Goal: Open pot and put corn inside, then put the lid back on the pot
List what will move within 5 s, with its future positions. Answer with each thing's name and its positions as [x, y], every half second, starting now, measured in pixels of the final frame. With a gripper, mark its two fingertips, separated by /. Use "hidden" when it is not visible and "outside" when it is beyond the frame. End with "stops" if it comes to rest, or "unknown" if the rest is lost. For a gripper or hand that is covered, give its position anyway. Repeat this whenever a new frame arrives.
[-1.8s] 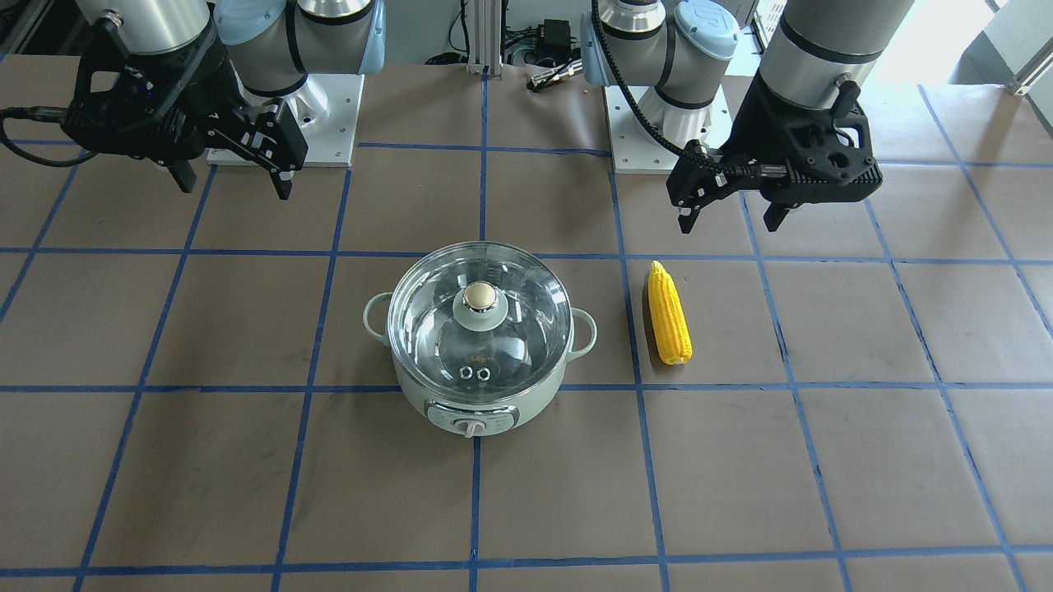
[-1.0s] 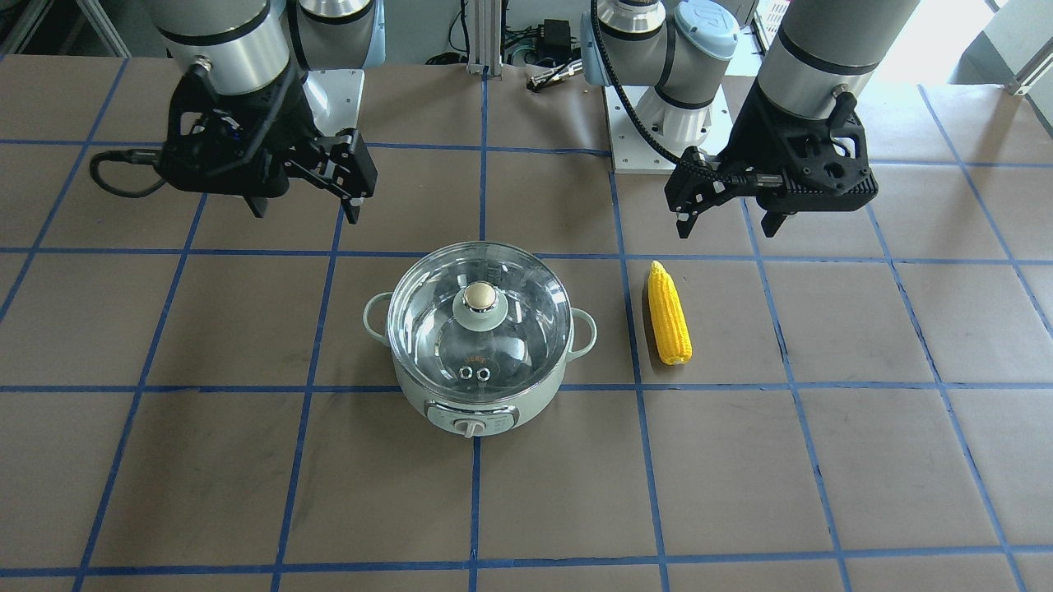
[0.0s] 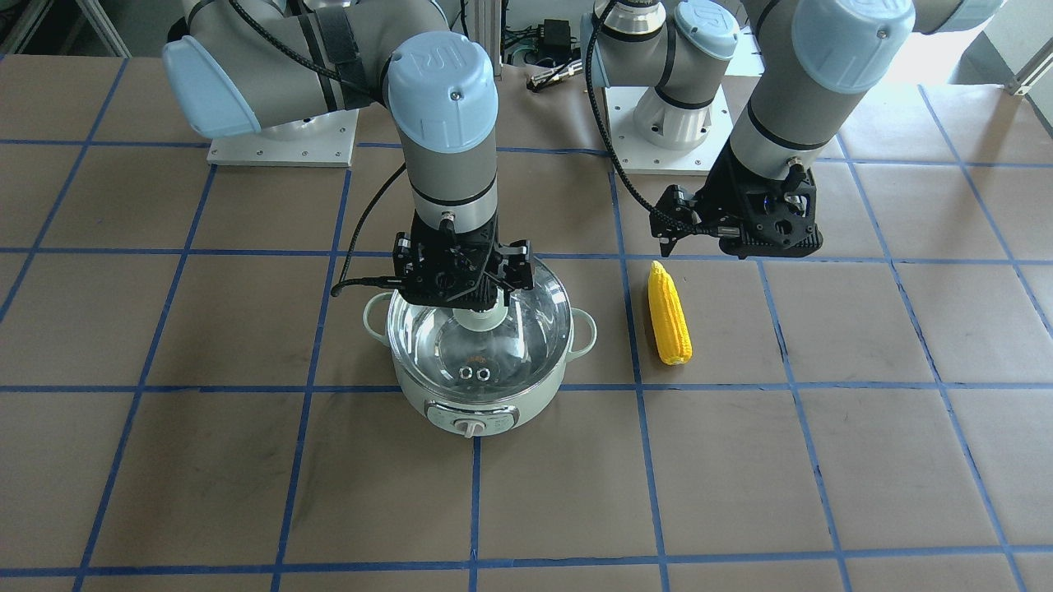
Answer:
glass pot lid with knob: [480, 314] [480, 314] [480, 314] [478, 315] [419, 291] [323, 250] [268, 227] [266, 227] [265, 227] [258, 225] [250, 223]
yellow corn cob: [668, 314] [668, 314] [668, 314] [668, 314] [668, 314] [667, 314] [662, 307] [653, 291] [644, 275] [586, 295] [516, 324]
robot's left gripper: [734, 255]/[665, 254] [730, 278]/[667, 279] [715, 299]/[657, 302] [701, 314]/[647, 317] [694, 322]/[643, 324] [683, 323]/[648, 325] [675, 325]/[658, 323] [687, 314]/[669, 314] [685, 288]/[664, 288] [602, 288]/[579, 286] [533, 302]/[510, 300]
robot's right gripper: [504, 304]/[432, 298] [506, 313]/[442, 304] [498, 313]/[456, 307] [496, 312]/[459, 307] [481, 293]/[442, 289] [346, 240]/[300, 237] [280, 203]/[232, 203] [276, 202]/[228, 204] [281, 203]/[234, 205] [278, 201]/[231, 203] [269, 200]/[221, 202]

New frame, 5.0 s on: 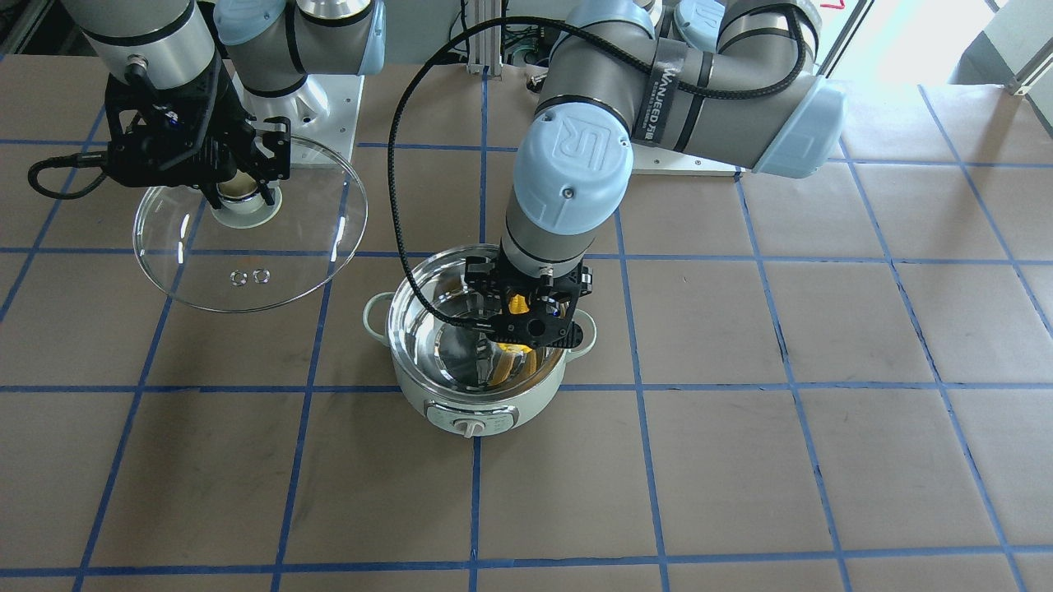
glass pot lid with knob: [250, 224] [249, 220] [249, 216] [248, 213] [247, 211] [242, 211] [234, 212] [242, 215] [285, 231] [363, 258] [441, 286]
yellow corn cob: [517, 324] [500, 331] [483, 339] [473, 344] [475, 345] [478, 344] [482, 342] stops
robot's left gripper: [537, 301]/[515, 300] [505, 325]/[482, 323] [494, 337]/[472, 334] [492, 334]/[470, 333] [494, 336]/[472, 334] [509, 336]/[454, 338] [514, 335]/[445, 335] [570, 334]/[496, 329] [652, 299]/[573, 288] [686, 269]/[602, 257] [688, 269]/[604, 256]
robot's right gripper: [269, 200]/[221, 203] [270, 195]/[221, 198] [268, 190]/[221, 193] [266, 190]/[220, 192] [264, 191]/[217, 194] [263, 188]/[217, 191] [251, 190]/[205, 192] [254, 194]/[207, 193] [315, 217]/[270, 215] [457, 260]/[416, 256] [487, 280]/[449, 278]

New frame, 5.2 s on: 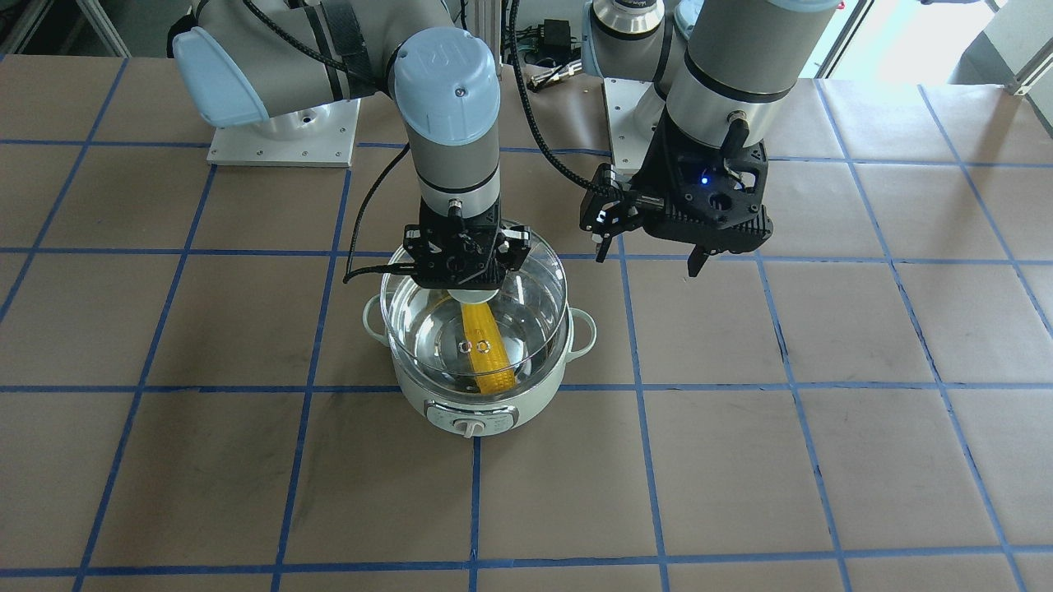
robot's left gripper: [687, 270]/[604, 257] [695, 270]/[611, 259] [737, 276]/[654, 271] [746, 270]/[664, 269] [761, 261]/[677, 262] stops
robot's right gripper: [491, 282]/[454, 281] [494, 291]/[457, 289] [495, 297]/[458, 296] [494, 302]/[458, 301] [495, 308]/[459, 307] [497, 310]/[460, 309] [497, 311]/[460, 310] [497, 312]/[460, 311] [499, 313]/[455, 312] [510, 301]/[440, 299] [457, 230]/[377, 227]

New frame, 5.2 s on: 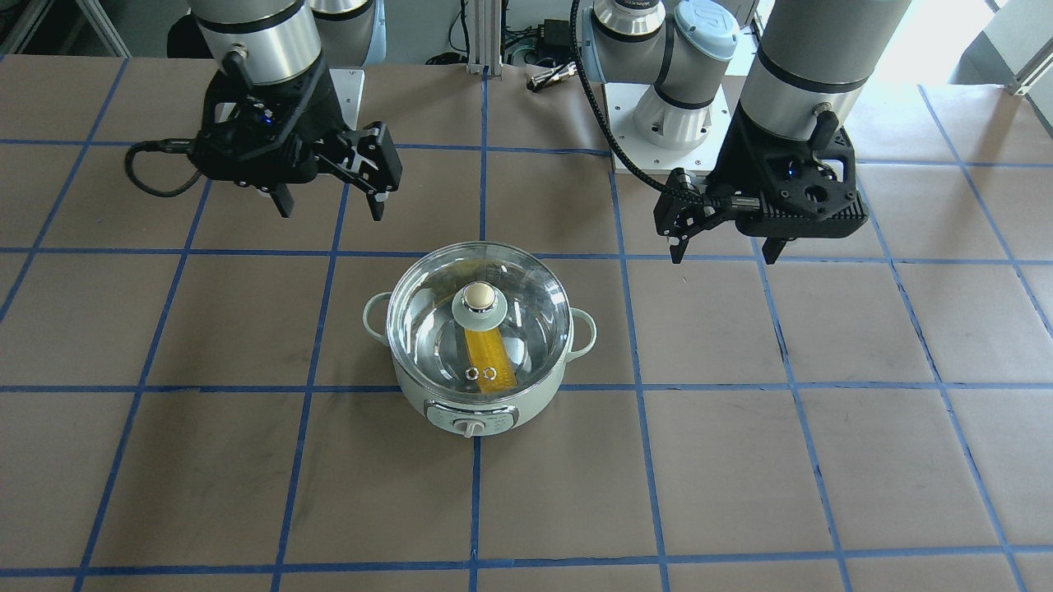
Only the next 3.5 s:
robot's right gripper: [400, 221]/[317, 216] [278, 216]/[188, 212] [271, 206]/[182, 202] [274, 198]/[185, 195] [273, 192]/[184, 190] stops

